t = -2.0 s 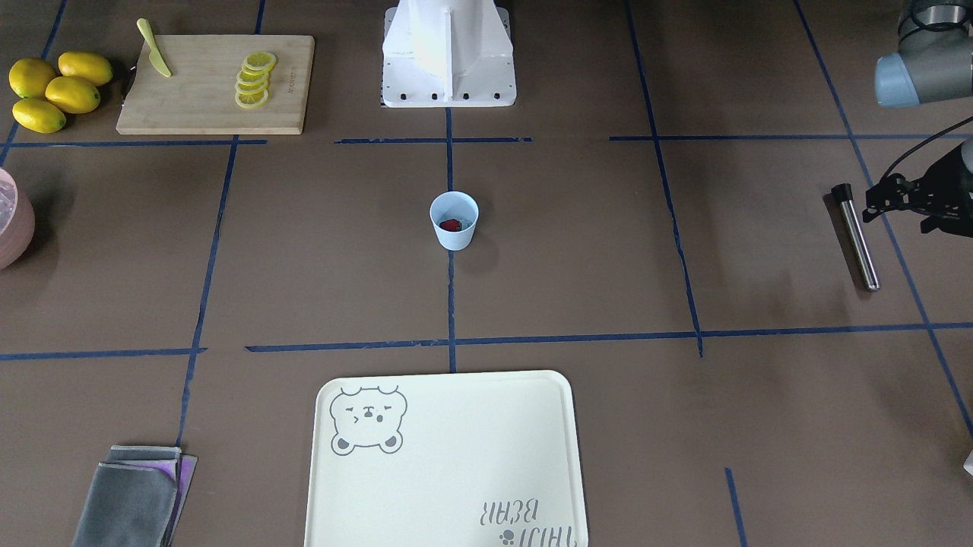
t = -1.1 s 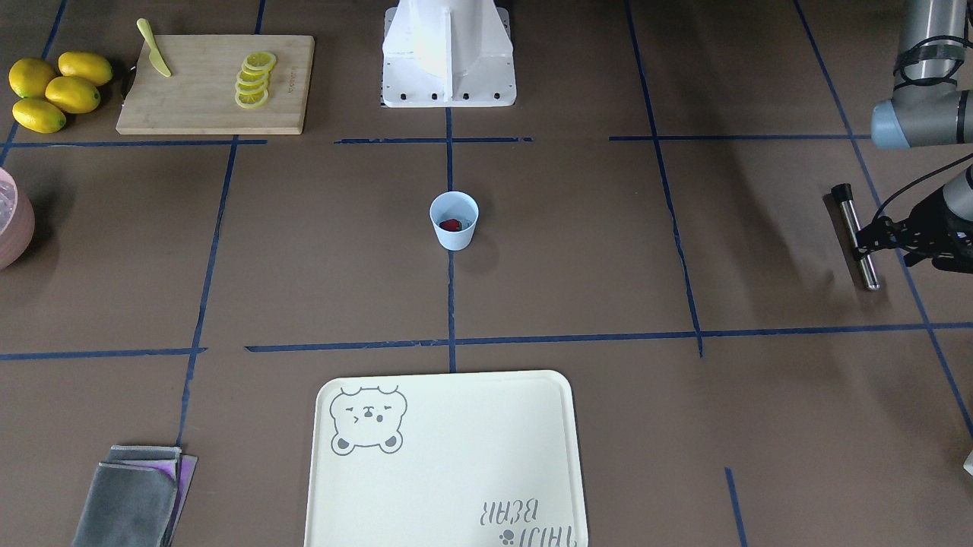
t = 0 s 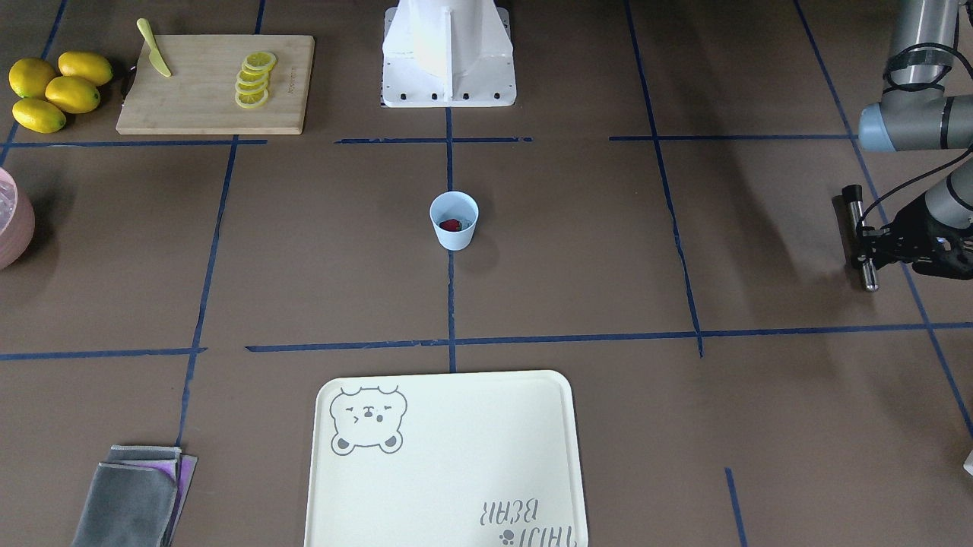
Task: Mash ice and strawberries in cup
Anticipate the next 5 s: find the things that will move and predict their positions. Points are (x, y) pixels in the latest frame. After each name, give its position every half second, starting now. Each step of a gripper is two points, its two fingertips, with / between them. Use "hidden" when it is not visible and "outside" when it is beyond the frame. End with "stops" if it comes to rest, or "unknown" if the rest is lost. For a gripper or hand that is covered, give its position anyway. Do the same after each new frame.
steel muddler with black tip: (861, 237) (833, 254) (805, 271) (717, 250) (610, 217) (513, 179) (452, 167) (445, 193) (440, 183) (435, 172) (429, 162)
robot's left gripper: (870, 267)/(855, 265) (862, 275)/(846, 270) (820, 303)/(802, 293) (731, 282)/(714, 265) (602, 226)/(590, 206) (487, 168)/(479, 150) (440, 160)/(432, 143) (437, 189)/(429, 173) (443, 202)/(435, 187) (438, 190)/(430, 174) (419, 166)/(409, 149)

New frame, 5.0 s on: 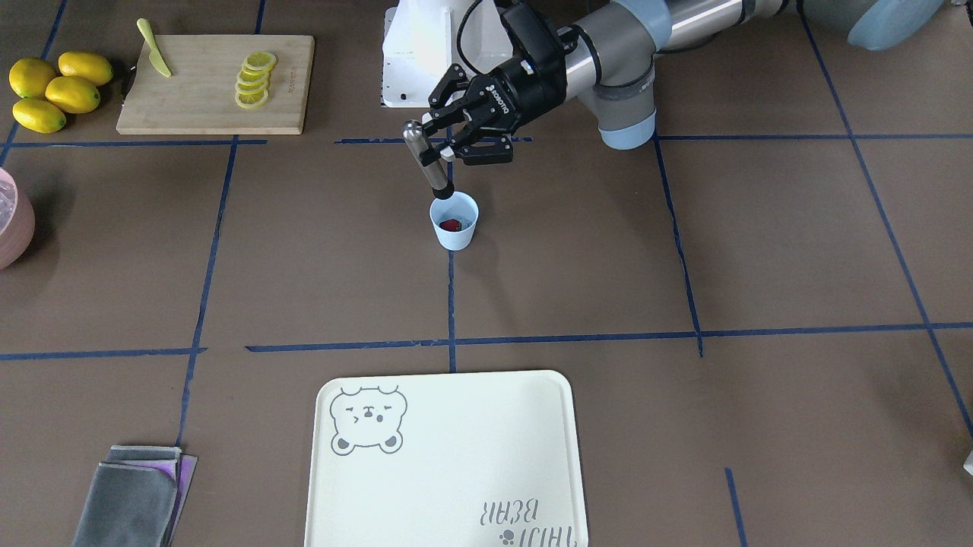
steel muddler with black tip: (429, 161) (474, 154) (582, 175) (699, 199) (817, 223) (847, 232) (856, 237) stops
robot's left gripper: (419, 163)/(408, 146) (456, 162)/(442, 148) (565, 216)/(549, 207) (737, 253)/(718, 249) (849, 259)/(829, 261) (878, 258)/(860, 260) (886, 264)/(863, 265) (927, 255)/(870, 258) outside outside outside

